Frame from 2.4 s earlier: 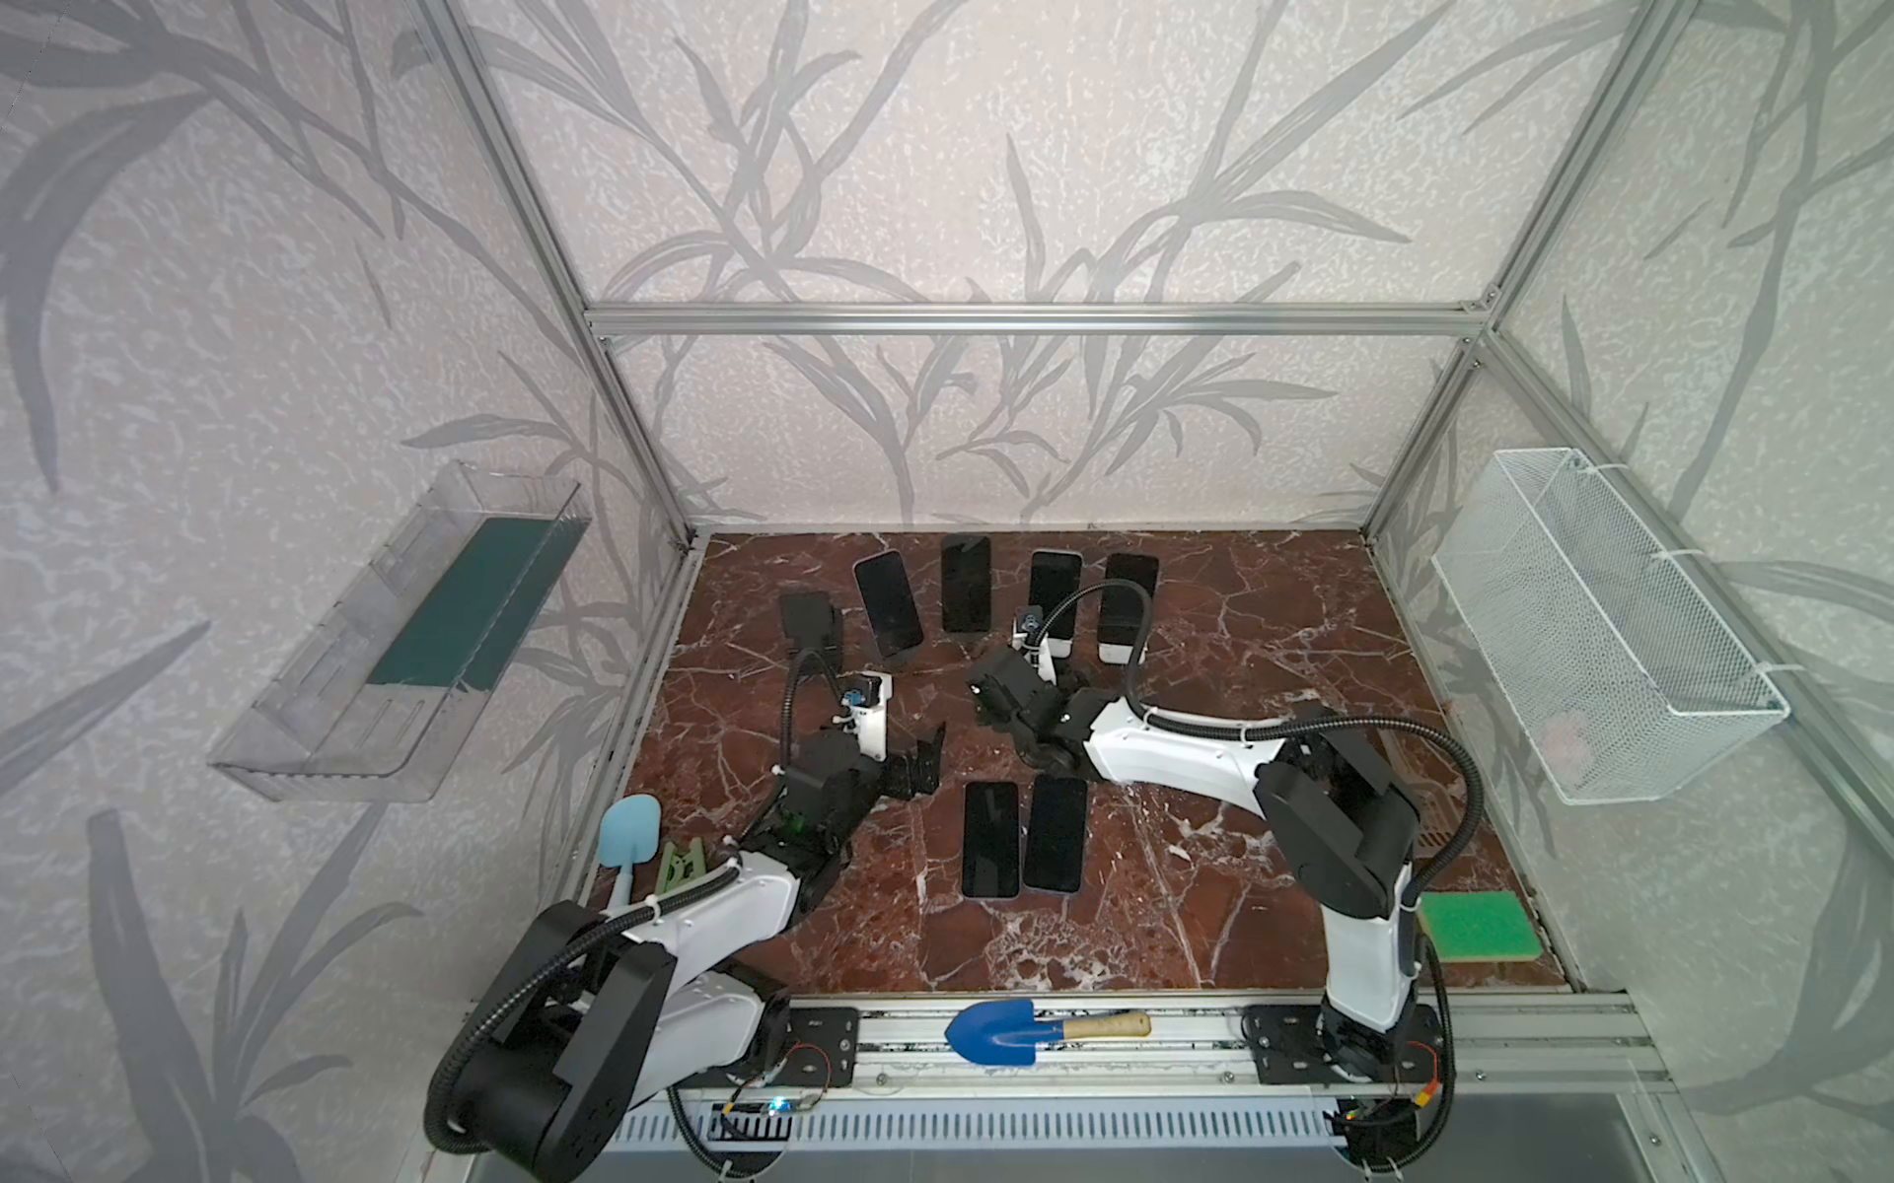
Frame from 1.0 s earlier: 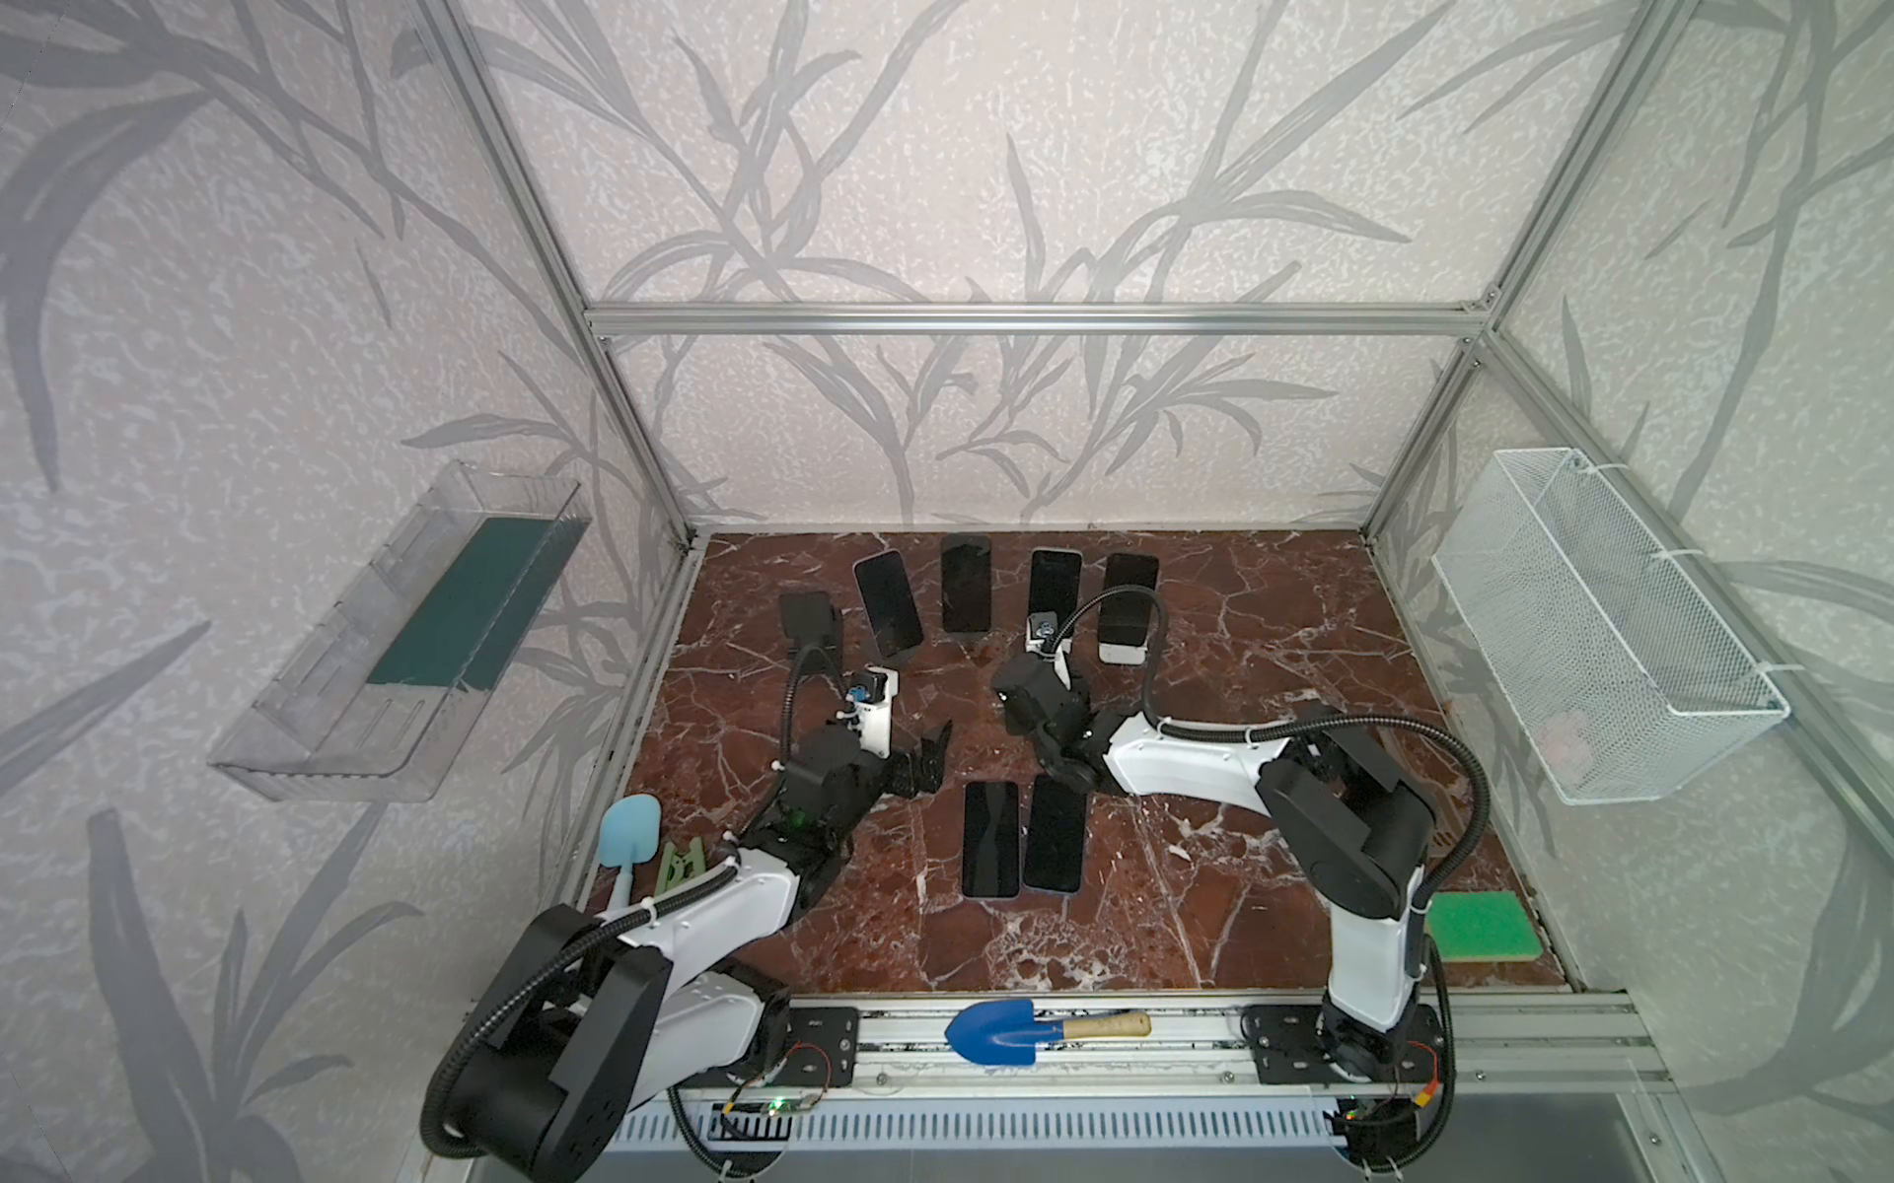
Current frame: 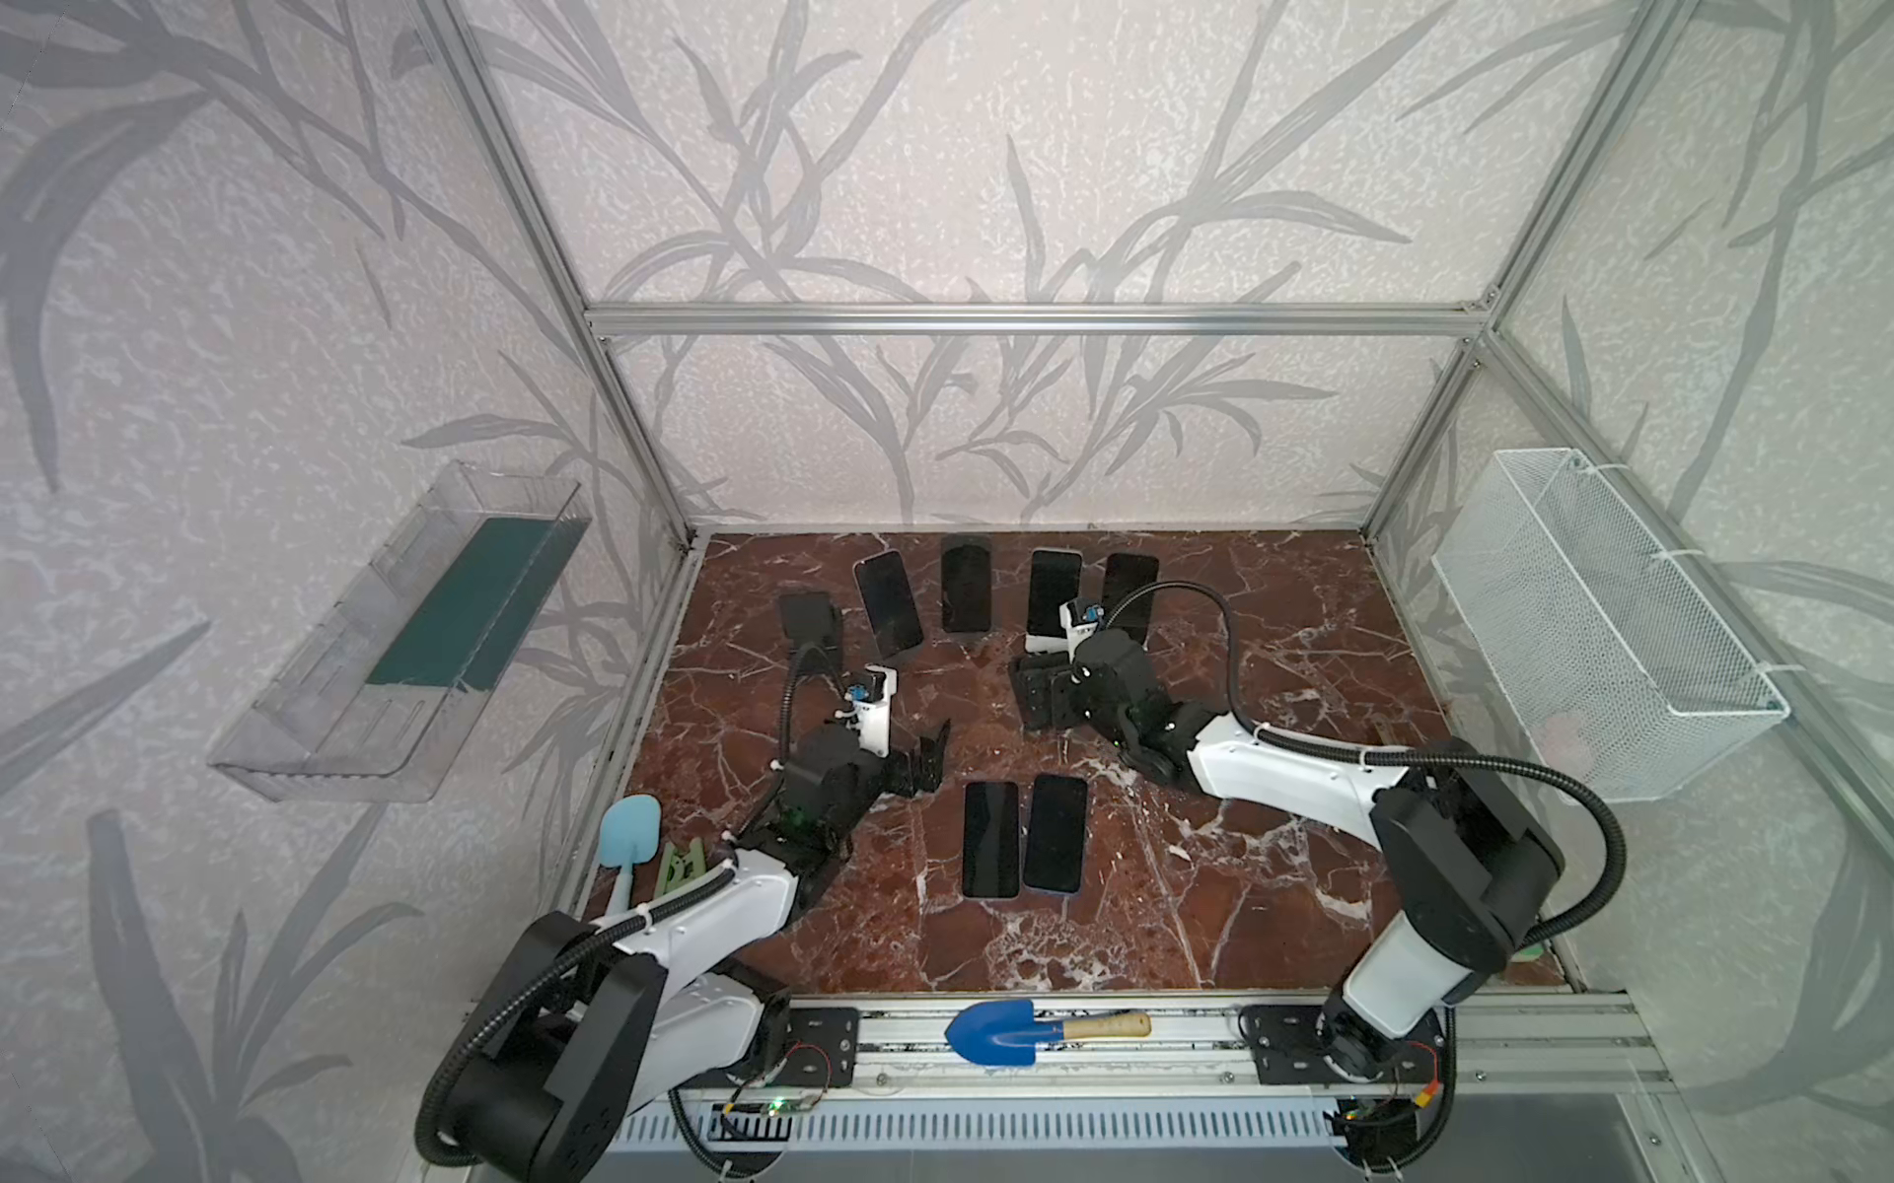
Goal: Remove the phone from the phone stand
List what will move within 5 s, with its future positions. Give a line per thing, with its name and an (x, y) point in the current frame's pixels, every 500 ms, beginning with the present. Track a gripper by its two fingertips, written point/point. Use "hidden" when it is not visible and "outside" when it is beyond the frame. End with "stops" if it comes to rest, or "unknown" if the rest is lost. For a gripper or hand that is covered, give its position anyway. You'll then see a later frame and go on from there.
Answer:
black phone stand: (1039, 695) (1030, 692) (1032, 692) (1039, 694) (1088, 663) (1183, 644) (1209, 643) stops
robot's left gripper: (885, 705)/(948, 723) (885, 703)/(948, 720) (885, 702)/(948, 719) (887, 697)/(950, 715) (887, 694)/(950, 711) (887, 689)/(950, 706) (896, 693)/(958, 712) (924, 693)/(982, 713) stops
robot's right gripper: (1018, 678)/(1081, 664) (1005, 675)/(1067, 657) (1012, 681)/(1060, 668) (1019, 685)/(1062, 673) (1050, 658)/(1096, 644) (1198, 600)/(1248, 603) (1187, 633)/(1231, 631) (1176, 609)/(1218, 609) (1182, 610)/(1226, 609) (1184, 612)/(1243, 611) (1174, 579)/(1226, 584)

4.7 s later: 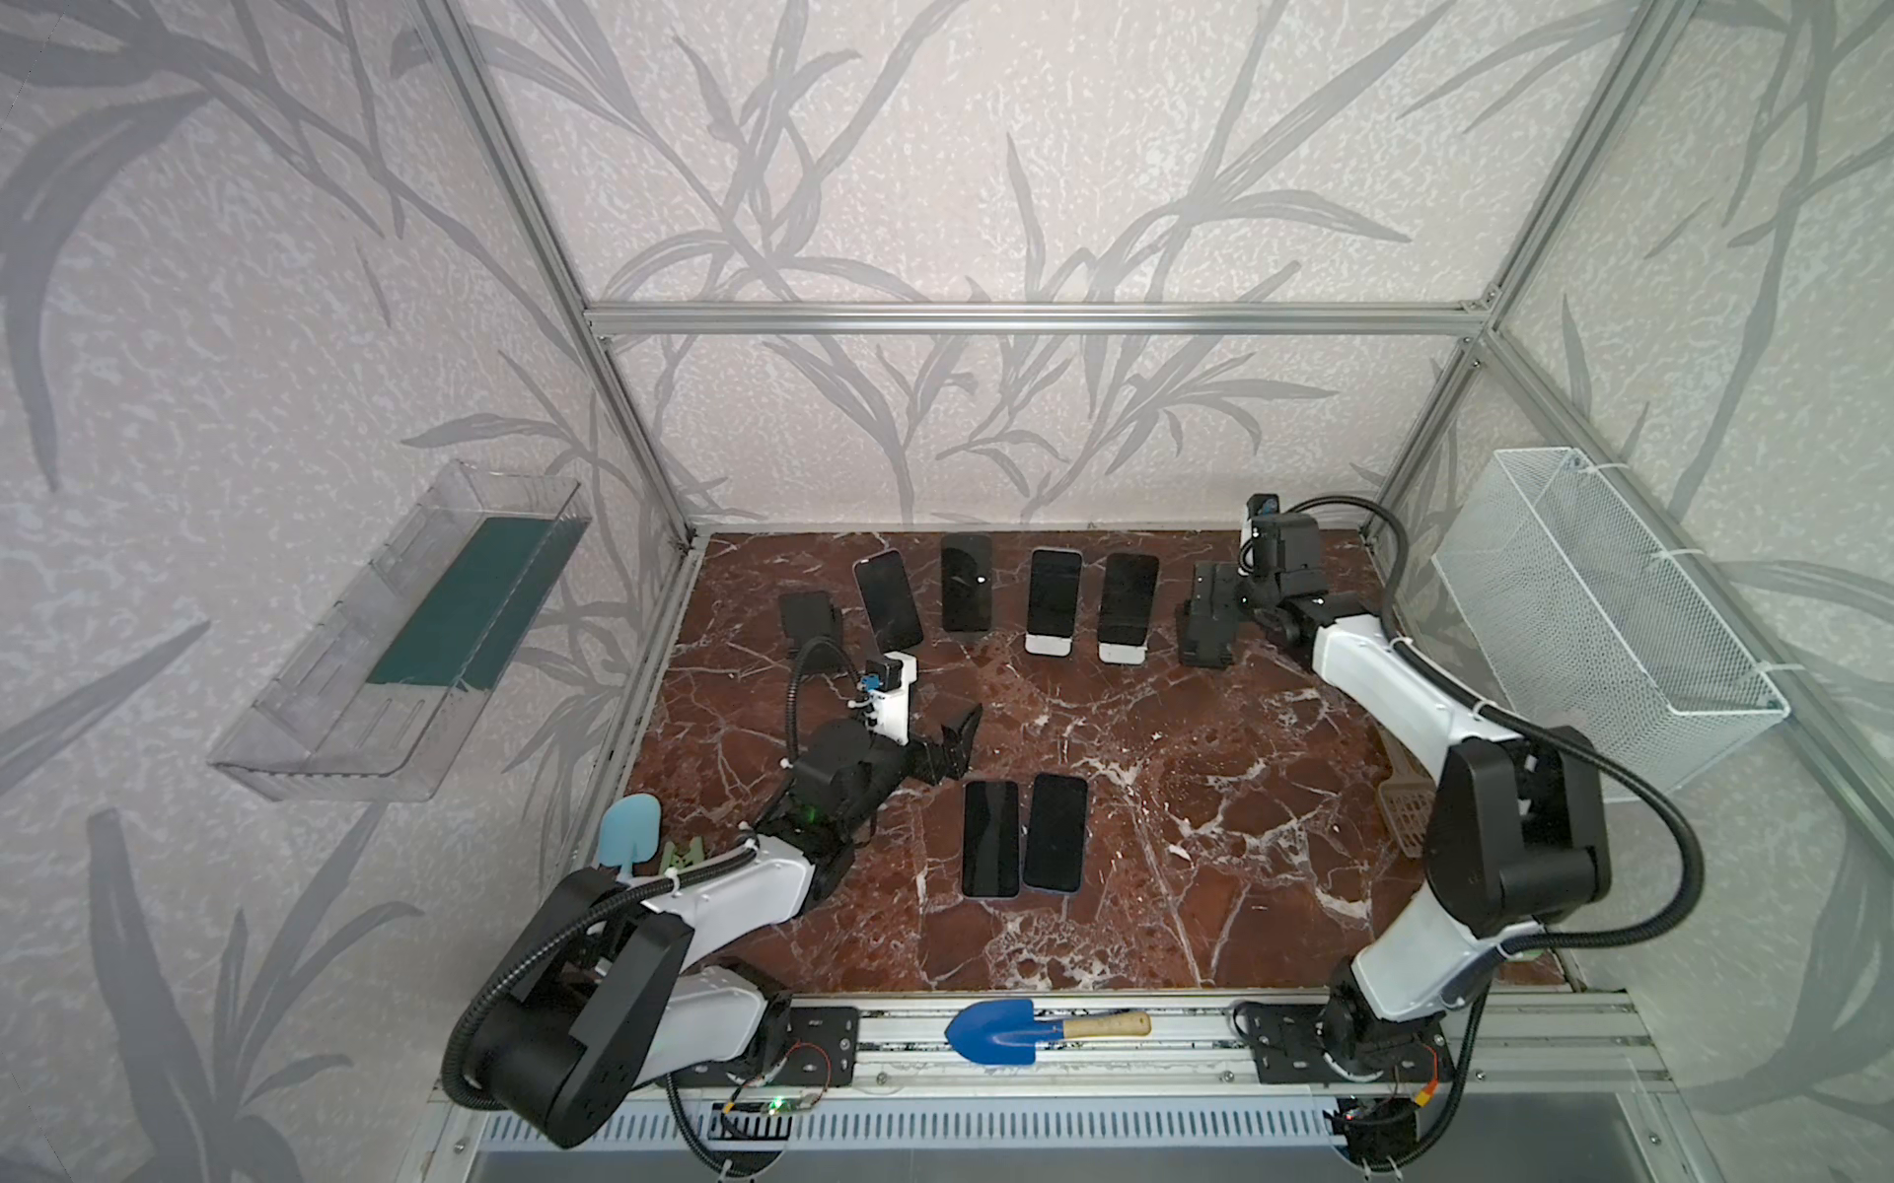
robot's right gripper: (1194, 578)/(1264, 579) (1108, 581)/(1164, 577) (1086, 591)/(1145, 588) (1088, 572)/(1147, 573) (1100, 571)/(1157, 574) (1135, 561)/(1188, 561) (1126, 573)/(1177, 558) (1108, 565)/(1154, 544) (1109, 570)/(1150, 550) (1111, 574)/(1146, 556) (1111, 584)/(1144, 568)

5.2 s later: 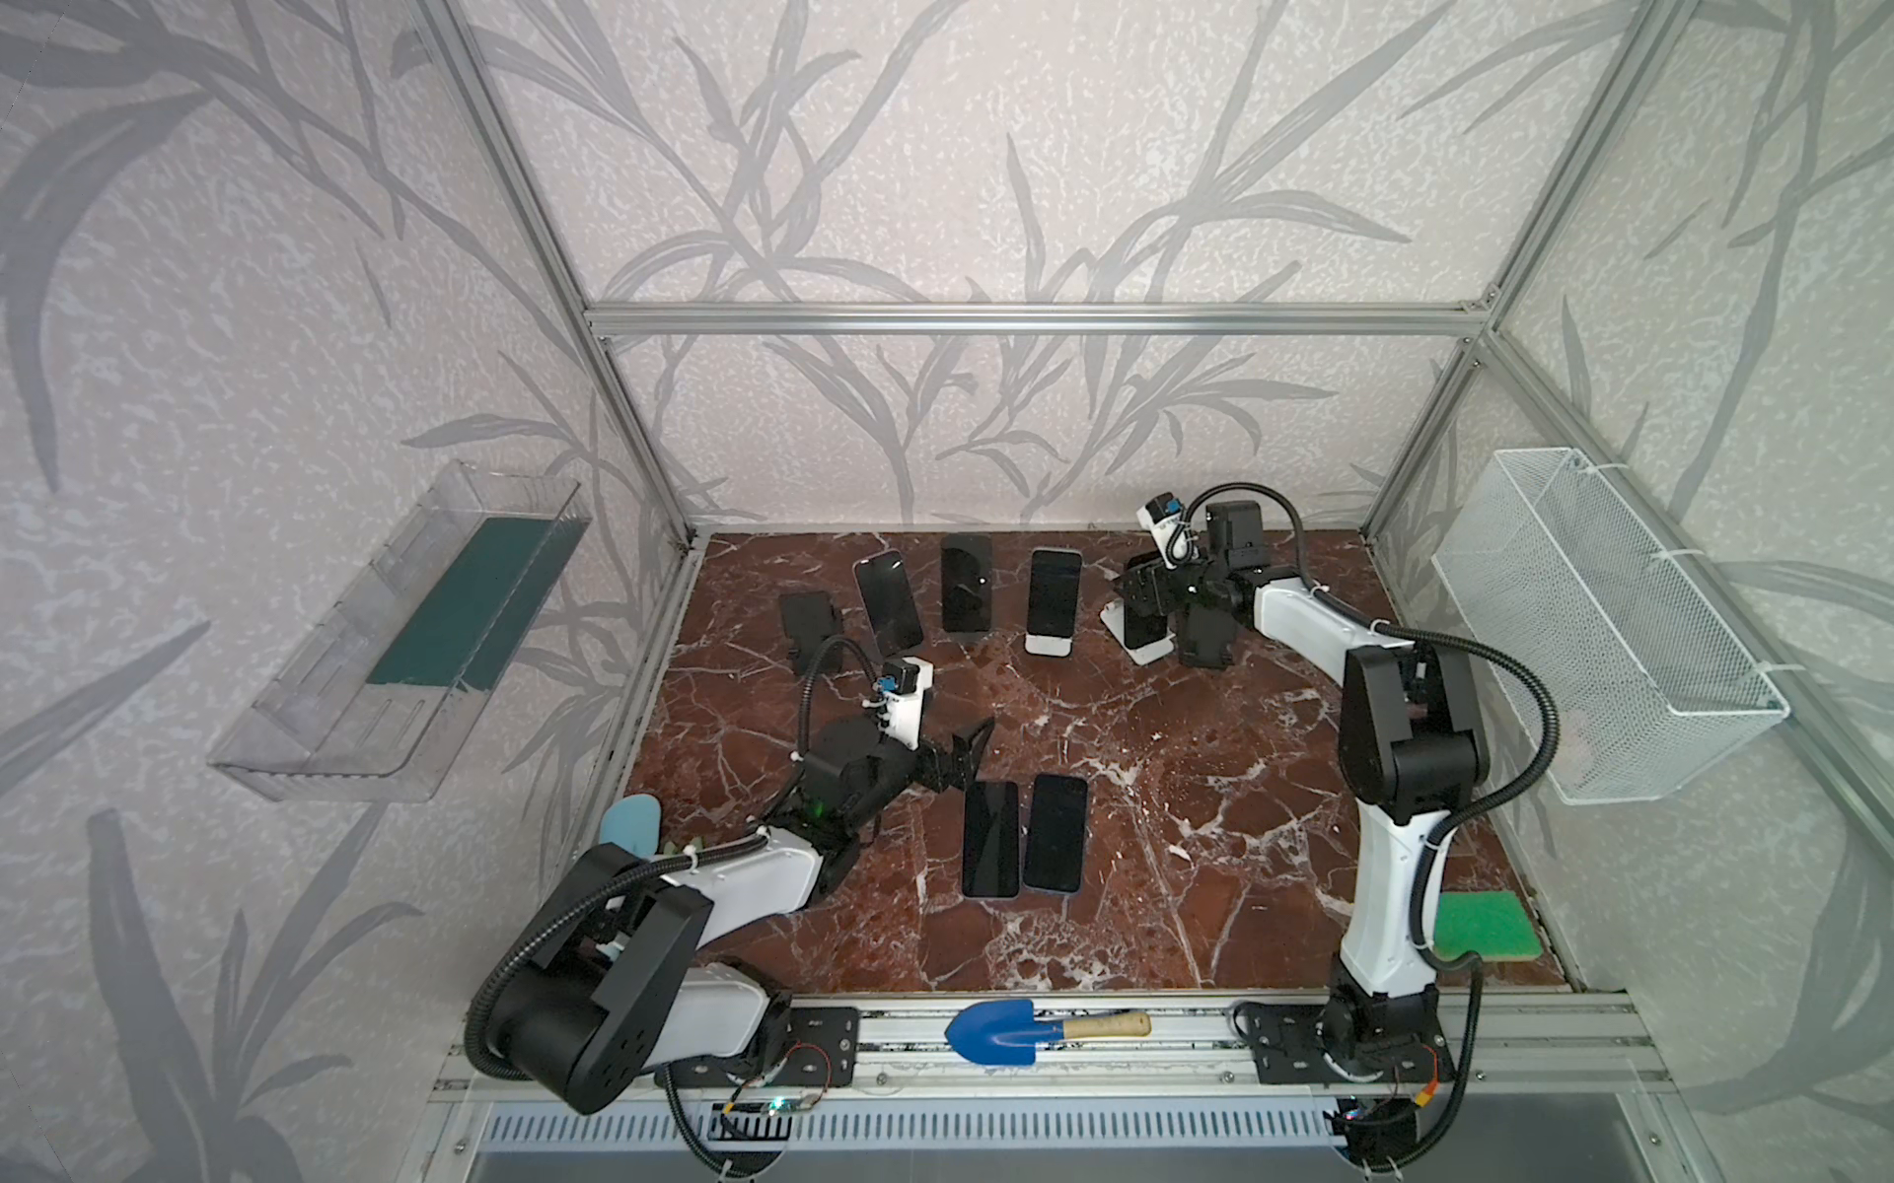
black phone: (1145, 600) (1146, 600) (1148, 600) (1140, 674) (1127, 795) (1122, 822) stops
robot's right gripper: (1110, 584)/(1142, 568) (1094, 590)/(1130, 576) (1107, 583)/(1149, 576) (1117, 588)/(1164, 583) (1094, 788)/(1143, 780) (1086, 791)/(1135, 788) (1089, 812)/(1135, 809) (1091, 809)/(1132, 808) (1082, 804)/(1126, 803) stops

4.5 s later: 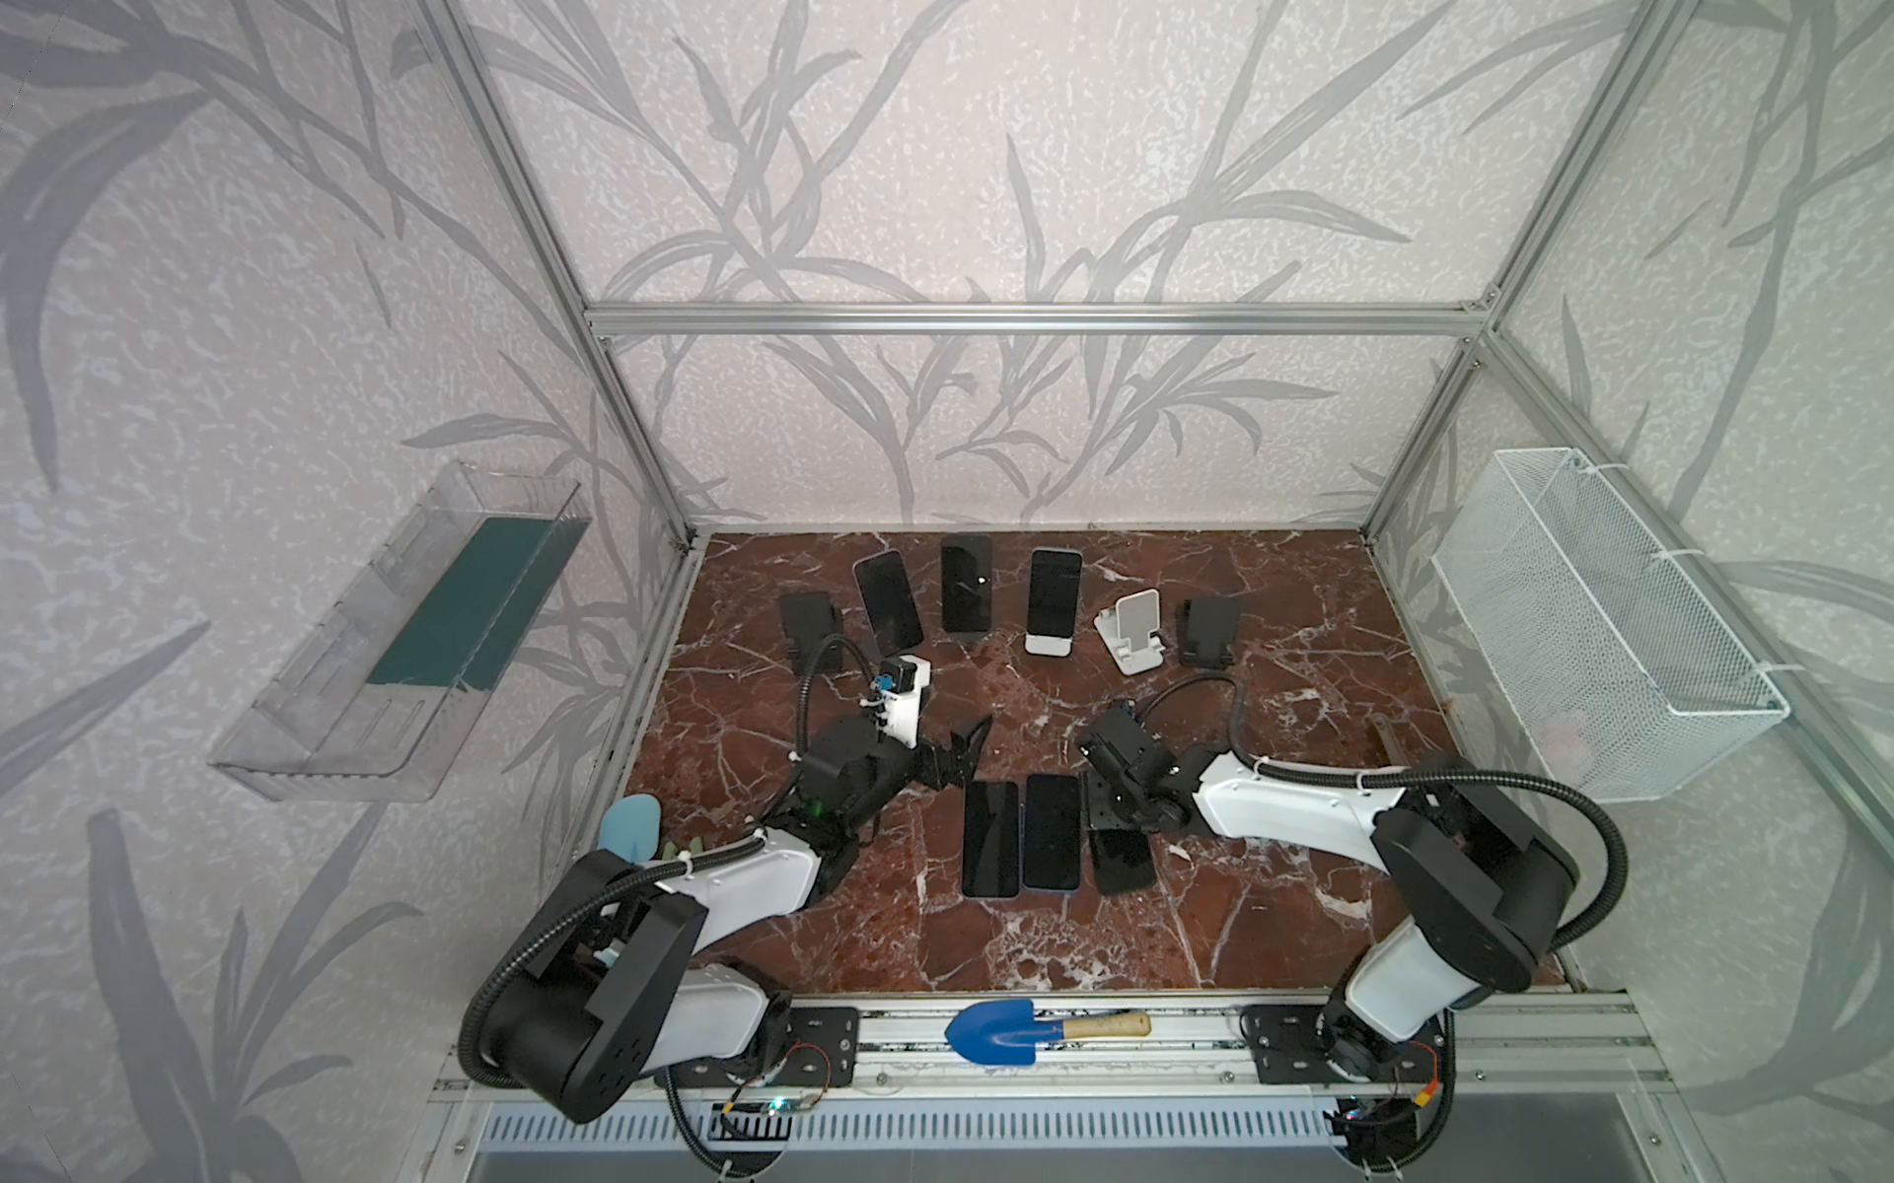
robot's right gripper: (1080, 804)/(1125, 804) (1077, 795)/(1121, 799) (1079, 793)/(1125, 796) (1091, 627)/(1151, 629) (1096, 598)/(1154, 588) (1096, 613)/(1153, 599) (1106, 611)/(1156, 601) (1105, 606)/(1144, 600) (1117, 604)/(1157, 604) (1116, 594)/(1159, 599) (1103, 584)/(1166, 591)

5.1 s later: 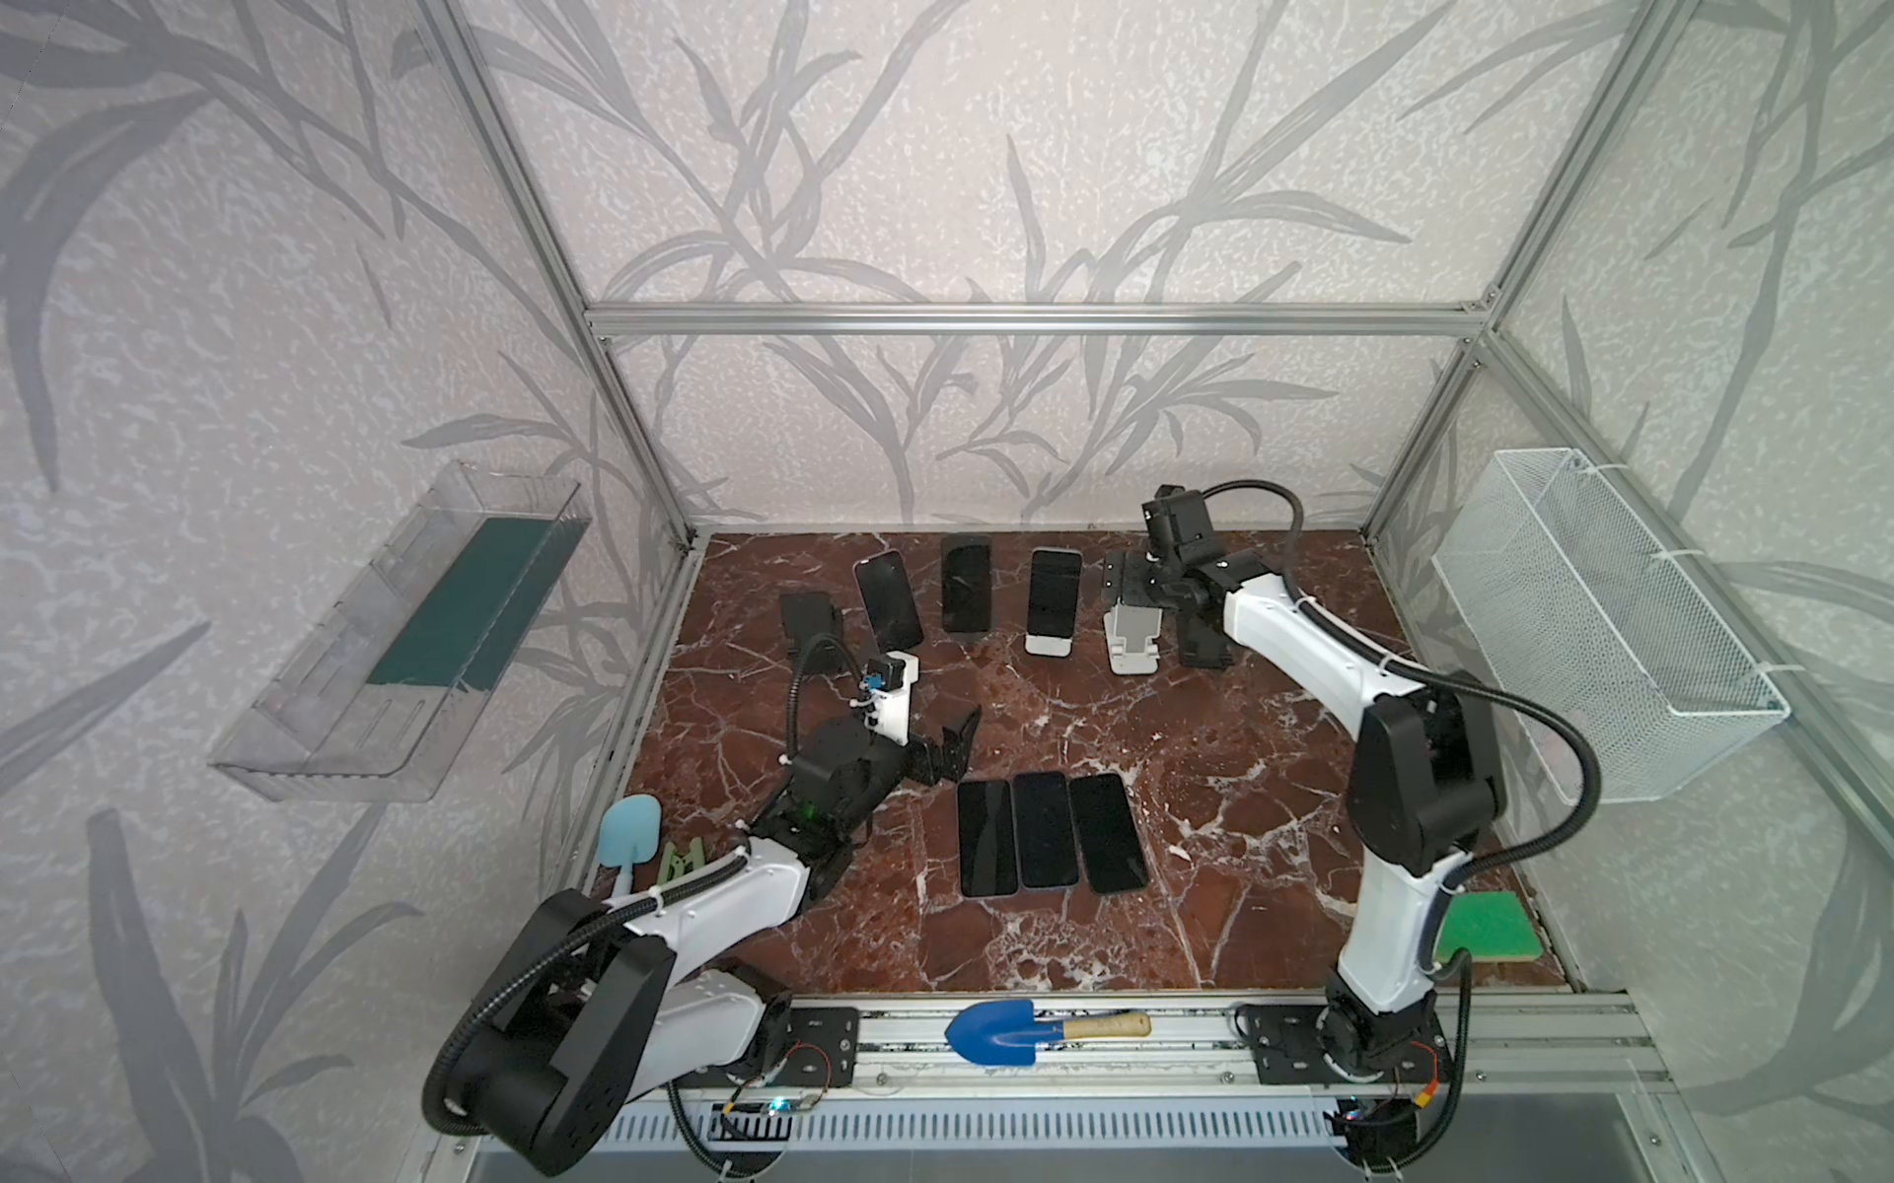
robot's left gripper: (916, 686)/(978, 709) (829, 566)/(904, 559) (851, 574)/(920, 564) (848, 569)/(914, 555) (852, 566)/(915, 552) (848, 567)/(910, 554) stops
robot's right gripper: (1104, 575)/(1169, 580) (1107, 694)/(1169, 667) (1069, 763)/(1125, 716) stops

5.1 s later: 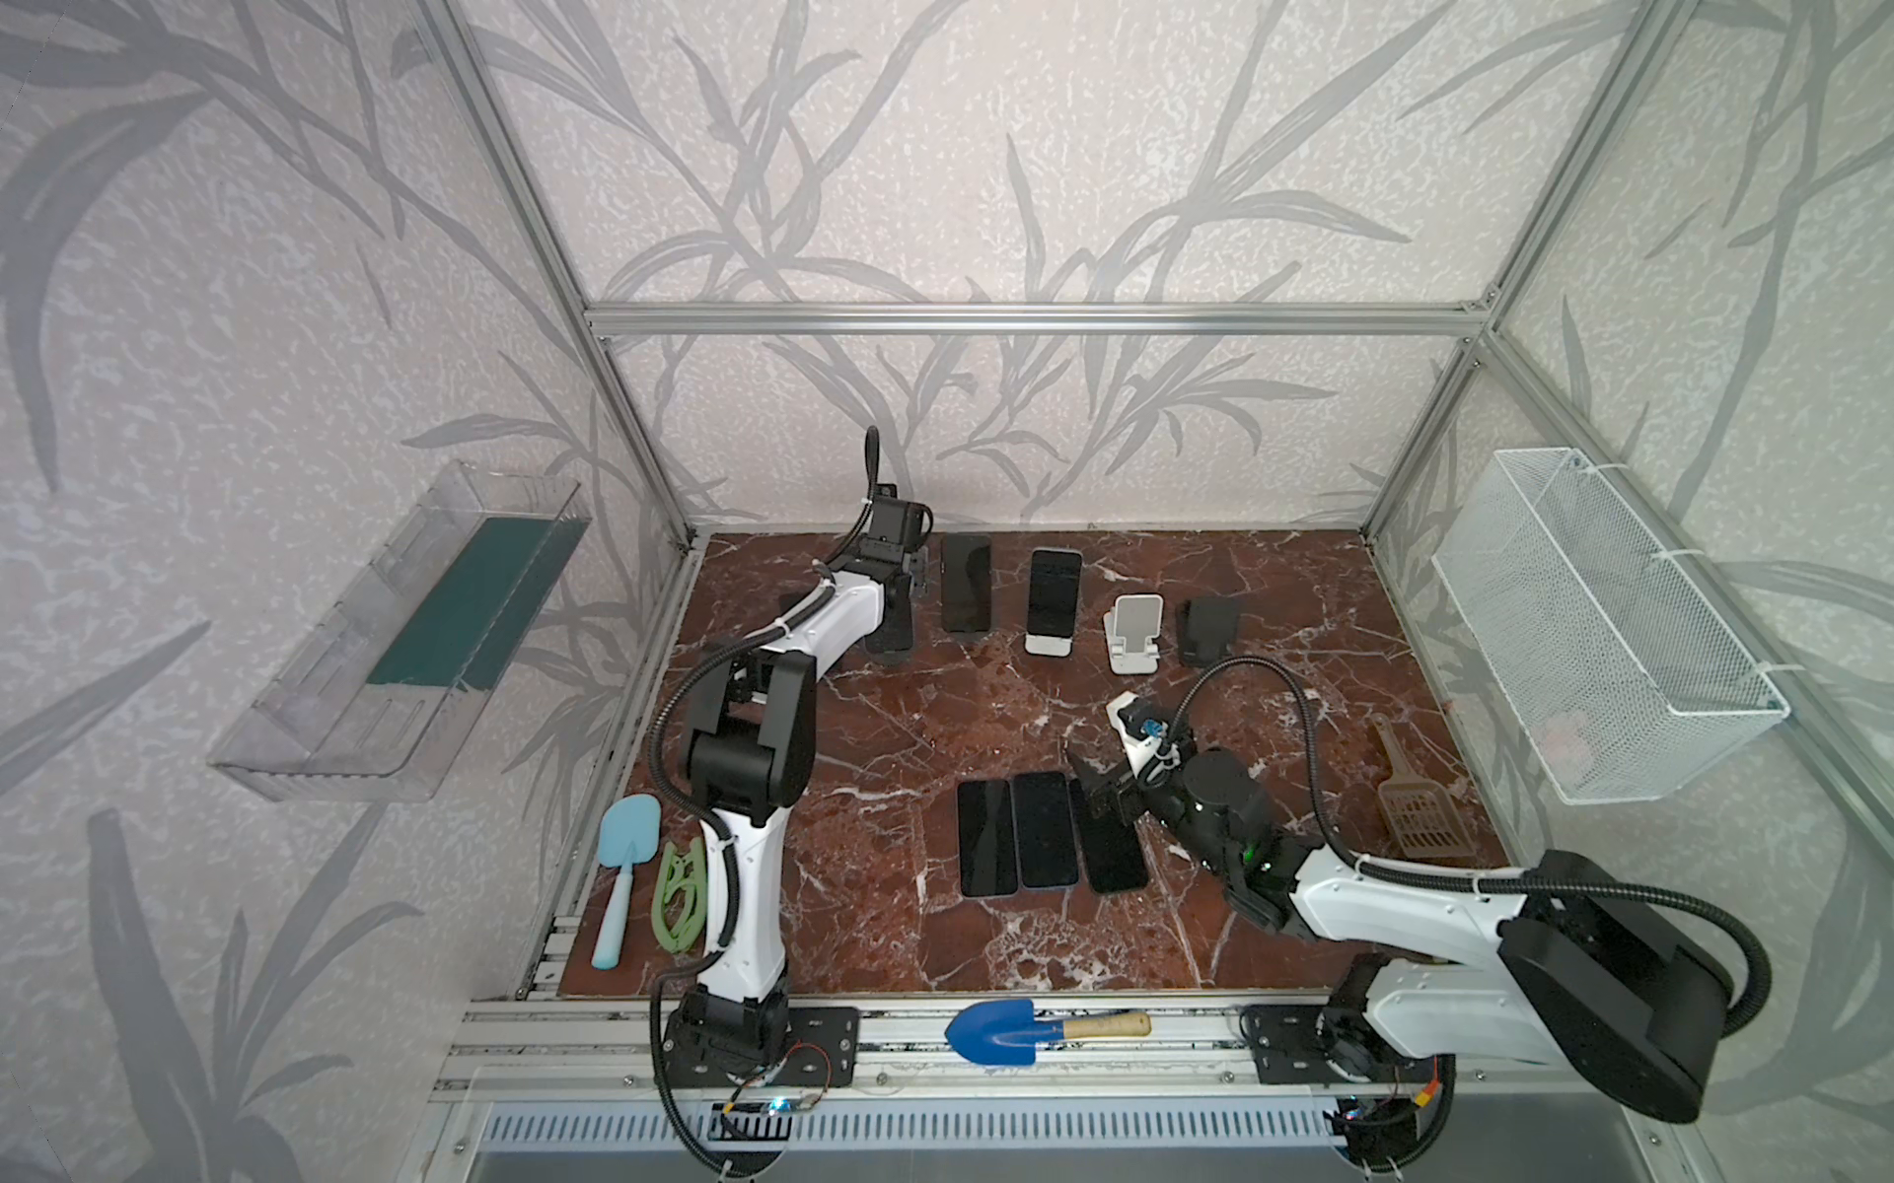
black phone with silver edge: (888, 603) (885, 603) (882, 603) (880, 594) (874, 591) (873, 599) (873, 626) (875, 671) (885, 763) (897, 806) (899, 830)
robot's left gripper: (860, 563)/(905, 563) (863, 561)/(909, 563) (861, 563)/(907, 565) (857, 551)/(904, 553) (851, 539)/(901, 541) (849, 541)/(902, 543) (856, 567)/(908, 570) (855, 615)/(907, 619) (873, 714)/(923, 718) (884, 763)/(933, 765) (884, 783)/(934, 785)

